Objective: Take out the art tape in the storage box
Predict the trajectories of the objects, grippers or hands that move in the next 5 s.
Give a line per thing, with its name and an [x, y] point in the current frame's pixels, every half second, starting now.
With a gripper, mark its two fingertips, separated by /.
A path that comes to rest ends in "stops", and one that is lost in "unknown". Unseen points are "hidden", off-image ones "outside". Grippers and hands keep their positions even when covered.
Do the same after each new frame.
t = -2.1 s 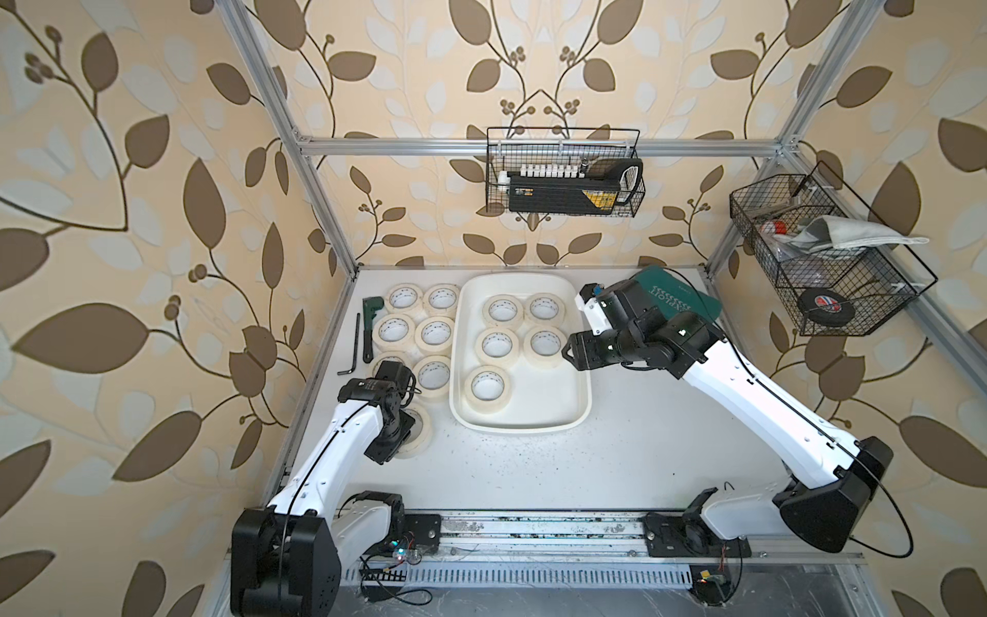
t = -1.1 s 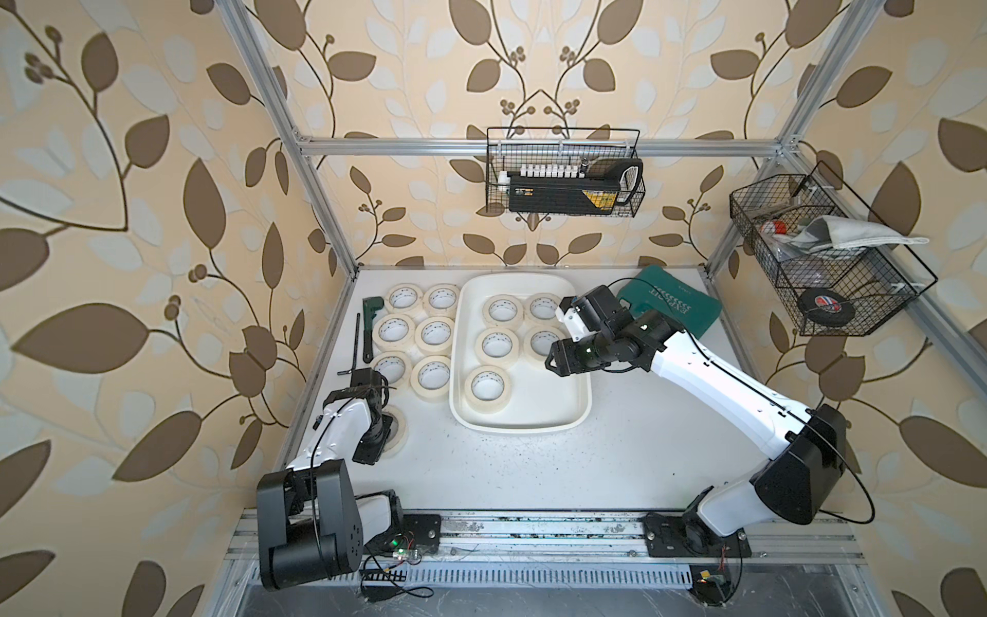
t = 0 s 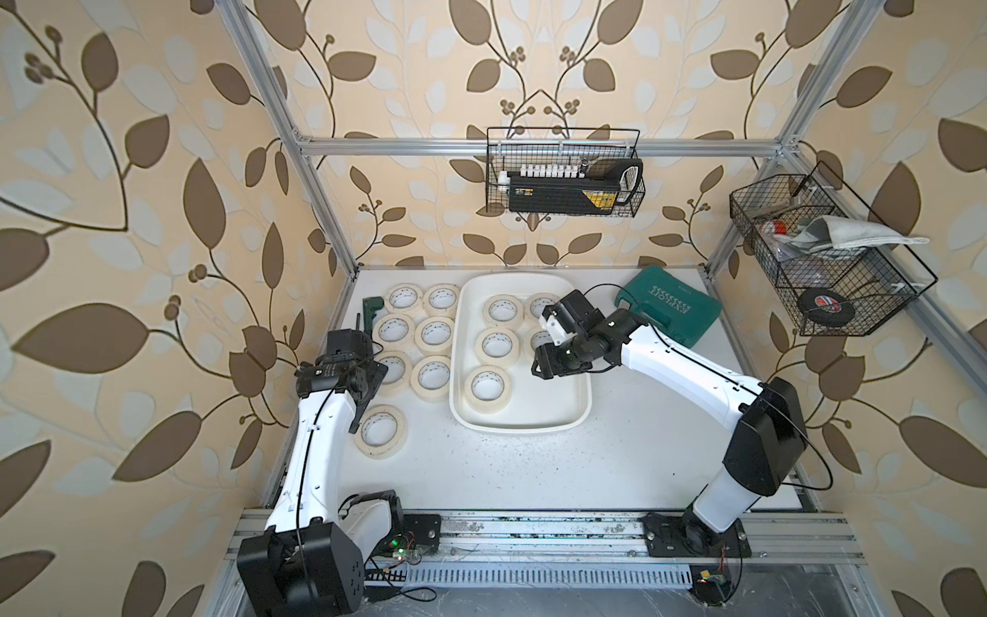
cream masking tape roll: [487, 387] [487, 387] [488, 388] [490, 388] [498, 387] [521, 370] [537, 364] [541, 365] [545, 365] [543, 367] [521, 374]
robot's left gripper: [350, 417]/[372, 377] [382, 368]/[418, 339] [402, 367]/[442, 344] [409, 368]/[448, 347] [418, 368]/[457, 351] [447, 353]/[487, 345] [485, 355]/[524, 355] [504, 356]/[531, 358] [509, 359]/[530, 361] [522, 360]/[531, 361] [501, 369]/[509, 369]
robot's right gripper: [533, 372]/[554, 368] [509, 374]/[530, 371] [499, 383]/[520, 379] [499, 388]/[511, 385] [511, 383]/[517, 381] [533, 364]/[540, 362] [550, 357]/[557, 354] [556, 358]/[564, 356] [559, 360]/[566, 358] [561, 361]/[569, 358] [550, 358]/[576, 353]

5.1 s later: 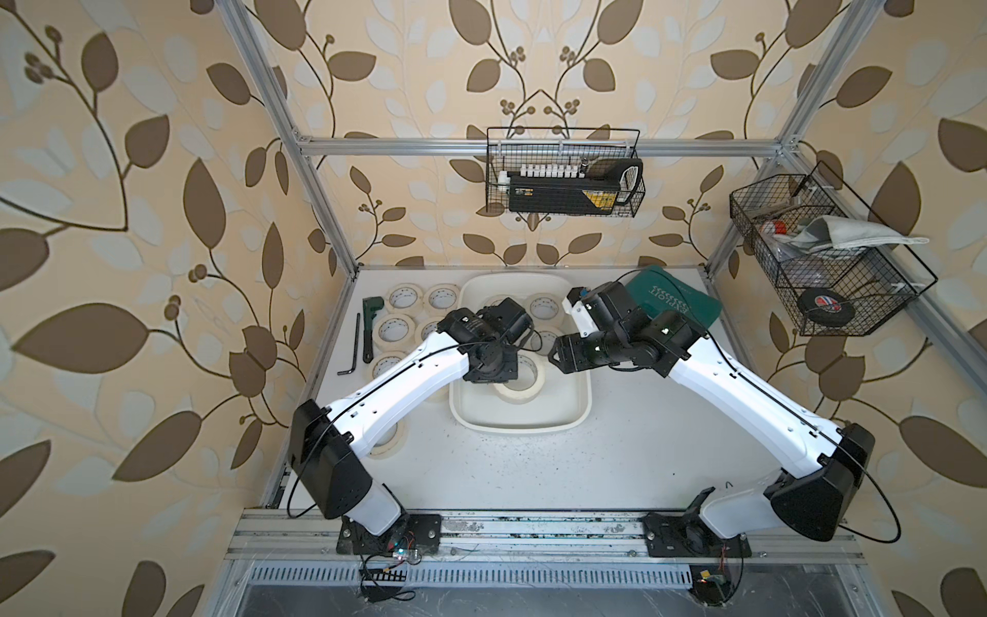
cream masking tape roll: [518, 375] [439, 403] [424, 423] [429, 429] stops
robot's left gripper: [491, 372]/[500, 372] [408, 414]/[416, 410] [396, 444]/[403, 438] [407, 441]/[414, 436] [412, 444]/[419, 439] [402, 434]/[422, 419] [428, 373]/[457, 360] [465, 355]/[494, 349] [470, 362]/[496, 354] [475, 363]/[496, 355] [484, 362]/[491, 359]
robot's right gripper: [550, 358]/[576, 353] [550, 359]/[576, 354] [550, 361]/[576, 356] [549, 364]/[574, 359] [549, 364]/[575, 359] [551, 365]/[576, 360] [564, 372]/[594, 368] [584, 379]/[618, 377] [596, 384]/[631, 384] stops

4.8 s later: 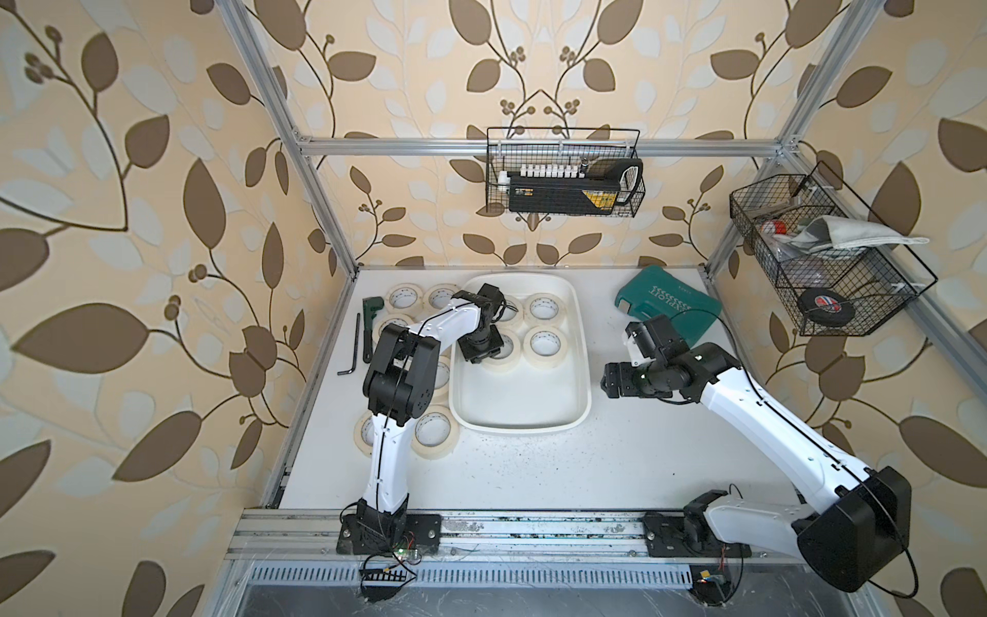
cream masking tape roll: [500, 349] [509, 358] [536, 360] [543, 365] [549, 367] [551, 367] [579, 348] [610, 329] [608, 336] stops
robot's left gripper: [480, 361]/[492, 356] [489, 366]/[497, 364] [510, 360]/[520, 361] [520, 365]/[529, 367] [525, 367]/[534, 369] [523, 362]/[553, 366] [499, 355]/[541, 356] [482, 361]/[524, 357] stops
robot's right gripper: [602, 385]/[638, 386] [598, 378]/[631, 379] [579, 357]/[609, 356] [563, 365]/[594, 360] [563, 362]/[574, 360] [566, 363]/[572, 362] [589, 347]/[595, 347] [640, 323]/[646, 325] [620, 340]/[626, 342] [616, 339]/[622, 340] [610, 330]/[627, 335]

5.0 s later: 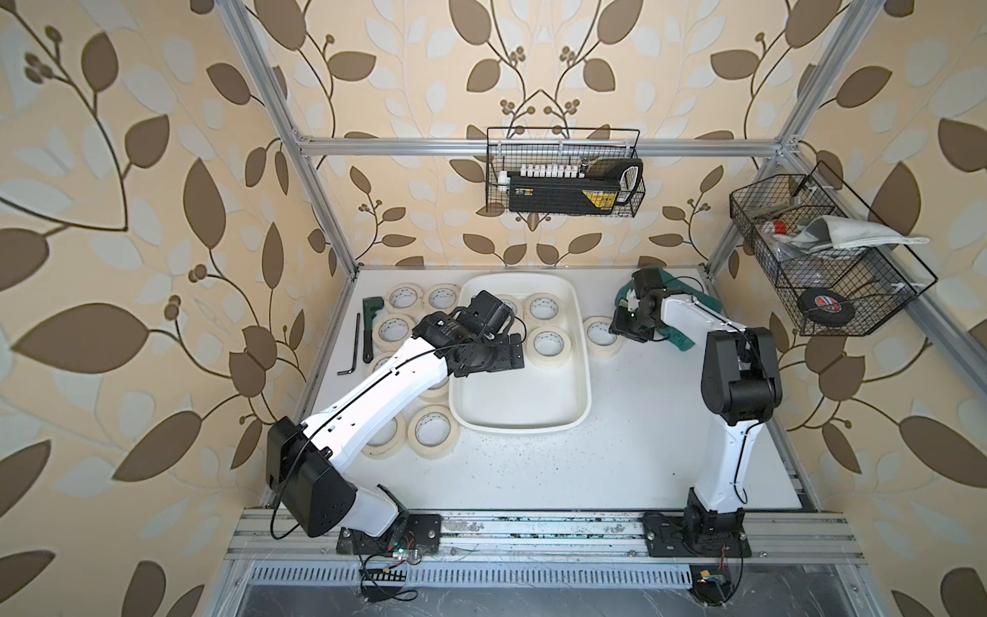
cream masking tape roll: [547, 344] [547, 344] [547, 344] [547, 344] [545, 347] [535, 355] [531, 362] [531, 368] [534, 368] stops
robot's left gripper: [476, 362]/[518, 356] [482, 354]/[522, 347] [500, 343]/[536, 338] [510, 349]/[541, 345] [523, 349]/[536, 348] [509, 361]/[517, 361] [508, 358]/[516, 360] [508, 362]/[516, 364] [510, 365]/[518, 368] [511, 366]/[521, 369] [500, 354]/[538, 362]
robot's right gripper: [610, 330]/[626, 335] [610, 307]/[630, 314] [606, 322]/[628, 328] [608, 340]/[631, 346] [608, 344]/[630, 349] [605, 345]/[627, 350] [587, 350]/[609, 353] [547, 370]/[574, 366] [540, 365]/[564, 361] [546, 366]/[554, 365] [549, 367]/[557, 365]

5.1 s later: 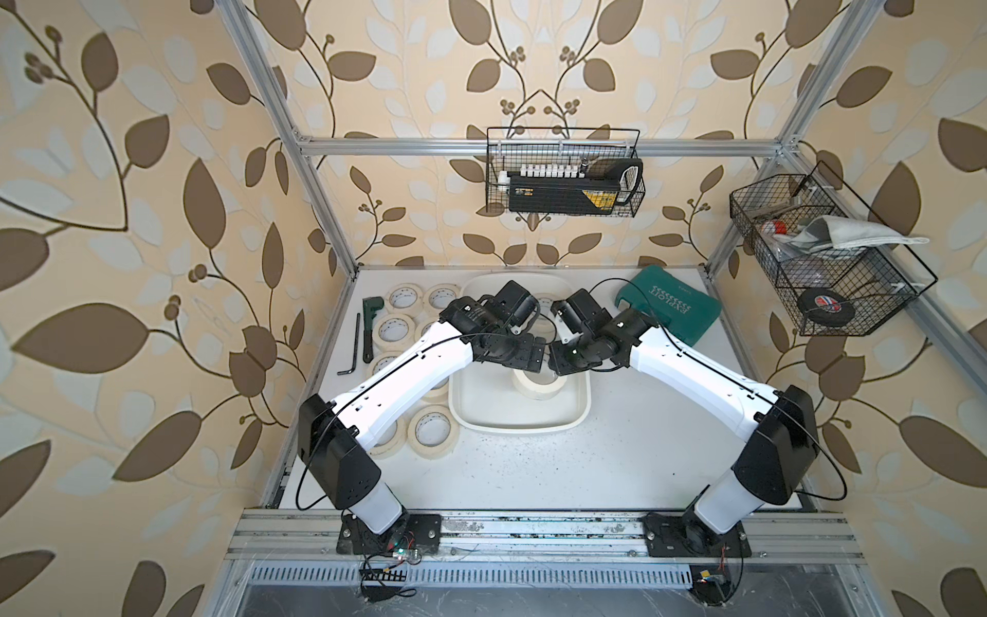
cream masking tape roll: [540, 366] [591, 355] [641, 345] [656, 344] stops
robot's left gripper: [497, 353]/[538, 360] [485, 350]/[526, 353] [483, 354]/[525, 355] [483, 355]/[525, 356] [483, 356]/[524, 357] [481, 357]/[522, 358] [471, 355]/[512, 353] [474, 332]/[512, 327] [473, 320]/[498, 315] [481, 317]/[500, 312] [481, 322]/[497, 318]
robot's right gripper: [551, 365]/[558, 364] [608, 332]/[616, 332] [676, 341]/[684, 344] [667, 352]/[674, 355] [665, 350]/[672, 352] [657, 344]/[671, 349] [657, 332]/[676, 340] [630, 333]/[650, 339] [618, 355]/[638, 360] stops

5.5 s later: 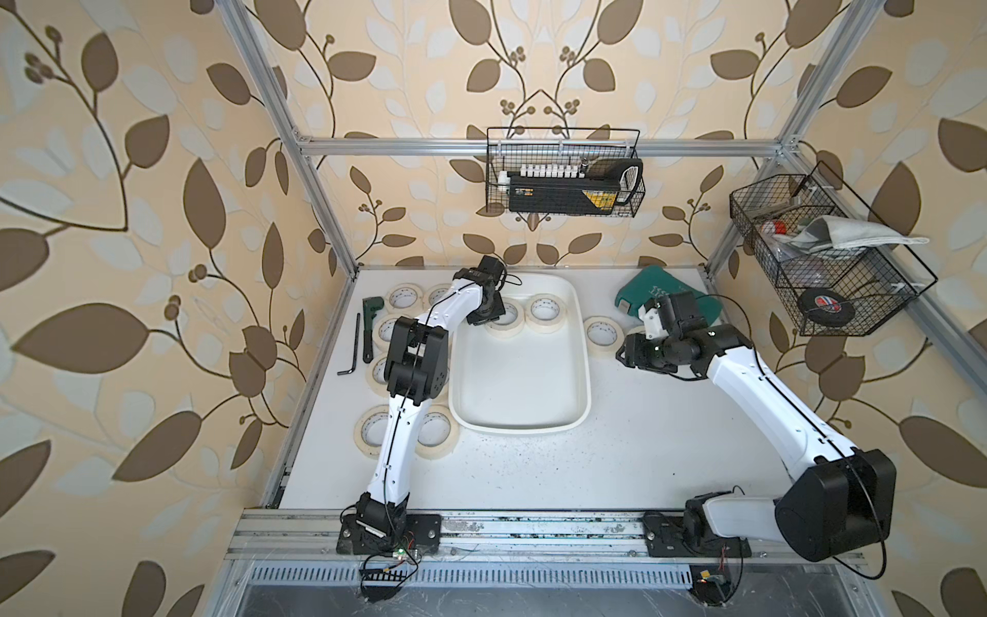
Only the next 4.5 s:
cream masking tape roll: [503, 315] [503, 316] [530, 345] [549, 363] [554, 364] [560, 363] [578, 359] [590, 366] [602, 377] [603, 381]
robot's left gripper: [486, 319]/[492, 318] [480, 318]/[487, 318] [508, 335]/[516, 337] [528, 351]/[536, 355] [532, 350]/[540, 354] [536, 350]/[545, 354] [526, 330]/[561, 344] [514, 327]/[553, 339] stops
robot's right gripper: [617, 356]/[636, 360] [610, 349]/[629, 353] [583, 344]/[604, 346] [564, 357]/[589, 356] [563, 359]/[587, 358] [571, 361]/[579, 361] [586, 360]/[593, 359] [639, 354]/[646, 355] [627, 377]/[635, 378] [615, 380]/[622, 380]

